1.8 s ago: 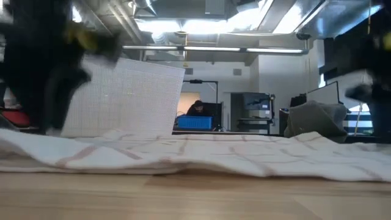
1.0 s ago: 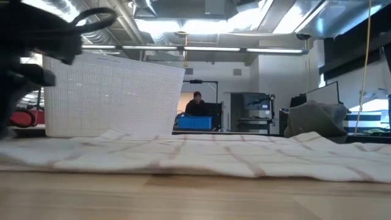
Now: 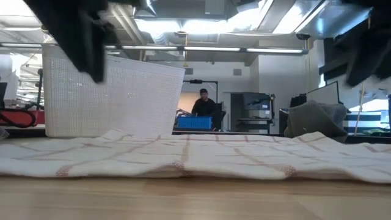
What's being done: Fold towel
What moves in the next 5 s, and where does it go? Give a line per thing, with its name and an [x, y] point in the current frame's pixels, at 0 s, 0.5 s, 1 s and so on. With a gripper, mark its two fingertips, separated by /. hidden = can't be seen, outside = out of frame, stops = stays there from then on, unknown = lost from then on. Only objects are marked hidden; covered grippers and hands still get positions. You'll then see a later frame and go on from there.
white towel with red checks: [199, 156] [199, 156] [199, 156] [198, 156] [196, 157] [195, 158] [195, 158] [196, 155] [201, 143] [206, 129] [210, 119]
robot's left gripper: [104, 84]/[91, 75] [106, 139]/[91, 138] [99, 149]/[86, 151] [97, 150]/[83, 153] [98, 140]/[84, 139] [92, 145]/[76, 146] [90, 148]/[74, 150] [81, 151]/[70, 153] [81, 155]/[80, 155] [87, 134]/[87, 134] [115, 67]/[115, 67]
robot's right gripper: [374, 87]/[347, 92] [374, 138]/[345, 133] outside/[368, 139] outside/[366, 154] outside/[360, 140] outside/[361, 144] outside/[364, 154] outside/[375, 161] [390, 164]/[385, 163] [365, 141]/[364, 141] [309, 65]/[309, 65]

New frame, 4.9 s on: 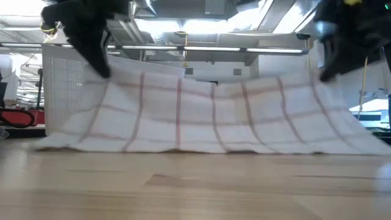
white towel with red checks: [211, 117] [207, 126] [204, 136] [200, 144] [195, 145] [194, 145] [190, 144] [192, 144] [196, 144] [199, 143] [198, 141]
robot's left gripper: [109, 76]/[109, 76] [118, 55]/[118, 55] [28, 139]/[27, 139] [6, 143]/outside [137, 83]/[133, 79] [138, 155]/[133, 162] [186, 96]/[185, 96] [247, 129]/[252, 129] [256, 149]/[262, 152] [257, 148]/[263, 151] [262, 140]/[269, 142]
robot's right gripper: [319, 76]/[319, 76] [300, 58]/[300, 58] outside/[390, 130] outside [354, 124]/[353, 129] [348, 143]/[359, 155] [366, 132]/[377, 148] [349, 136]/[367, 154] [337, 142]/[356, 160] [335, 149]/[343, 158] [324, 136]/[325, 138]

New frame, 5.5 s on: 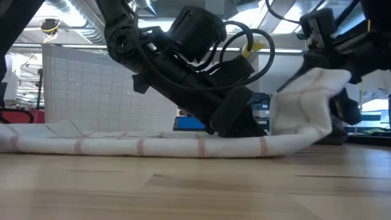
white towel with red checks: [192, 131] [189, 133] [214, 131] [199, 130] [200, 130] [205, 130] [203, 130] [201, 136] [197, 137] [192, 139] [191, 140]
robot's left gripper: [265, 143]/[272, 145] [199, 138]/[201, 139] [236, 150]/[241, 152] [161, 123]/[159, 123] [164, 155]/[164, 159] [136, 112]/[133, 111] [111, 150]/[109, 154] [101, 150]/[96, 153] [87, 149]/[79, 150] [120, 60]/[116, 47] [123, 139]/[124, 142]
robot's right gripper: [277, 94]/[277, 96] [273, 95]/[274, 96] [249, 89]/[250, 91] [234, 85]/[235, 87] [195, 80]/[196, 83] [178, 84]/[180, 86] [167, 94]/[168, 96] [164, 104]/[166, 107] [160, 96]/[170, 115] [159, 66]/[170, 89] [245, 148]/[243, 141]

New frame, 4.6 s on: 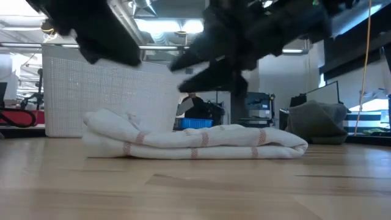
white towel with red checks: [191, 140] [191, 140] [191, 140] [198, 140] [217, 137] [235, 135] [245, 136] [254, 137] [253, 136] stops
robot's left gripper: [142, 64]/[141, 54] [117, 140]/[118, 142] [149, 119]/[151, 118] [164, 112]/[167, 108] [170, 96]/[174, 97] [166, 100]/[171, 100] [167, 98]/[171, 98] [166, 98]/[170, 98] [165, 98]/[170, 99] [166, 99]/[170, 99] [153, 79]/[154, 74]
robot's right gripper: [176, 75]/[184, 93] [248, 149]/[244, 140] [242, 111]/[239, 110] [252, 124]/[250, 113] [232, 144]/[234, 140] [242, 128]/[244, 120] [236, 134]/[242, 131] [258, 119]/[256, 116] [247, 140]/[255, 140] [238, 124]/[244, 123] [241, 82]/[242, 86]

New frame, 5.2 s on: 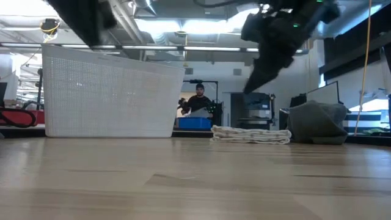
dark gray checked towel: hidden hidden hidden hidden hidden hidden [27, 104] [50, 103] [78, 101] [106, 100] [113, 100]
robot's left gripper: [98, 45]/[84, 29] outside outside outside outside outside outside [134, 18]/[134, 18] [184, 15]/[184, 15] [198, 41]/[198, 41] [198, 43]/[198, 42]
robot's right gripper: [249, 90]/[247, 95] [275, 91]/[268, 98] [276, 85]/[272, 94] [275, 86]/[272, 95] [274, 86]/[271, 95] [272, 86]/[269, 94] [261, 55]/[253, 64] [233, 45]/[231, 50] [248, 72]/[243, 69] [264, 96]/[259, 102] [279, 103]/[274, 120]

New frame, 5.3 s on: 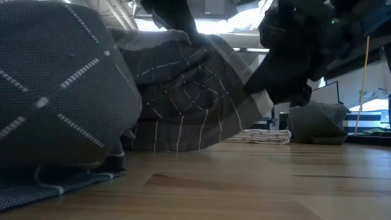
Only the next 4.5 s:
dark gray checked towel: [114, 100] [115, 101] [116, 106] [120, 107] [125, 82] [157, 90] [163, 114] [152, 106] [140, 90] [128, 73]
robot's left gripper: [199, 43]/[199, 42] [194, 44]/[196, 41] [51, 36]/[19, 11] [80, 78]/[78, 78] outside outside [37, 53]/[31, 42] [43, 136]/[35, 141] [53, 141]/[53, 141] outside
robot's right gripper: [243, 95]/[248, 108] [242, 116]/[242, 116] [252, 127]/[252, 127] [259, 131]/[259, 131] [272, 37]/[272, 37] [290, 44]/[290, 44] [304, 76]/[304, 76] [301, 74]/[301, 74] [297, 71]/[297, 71] outside

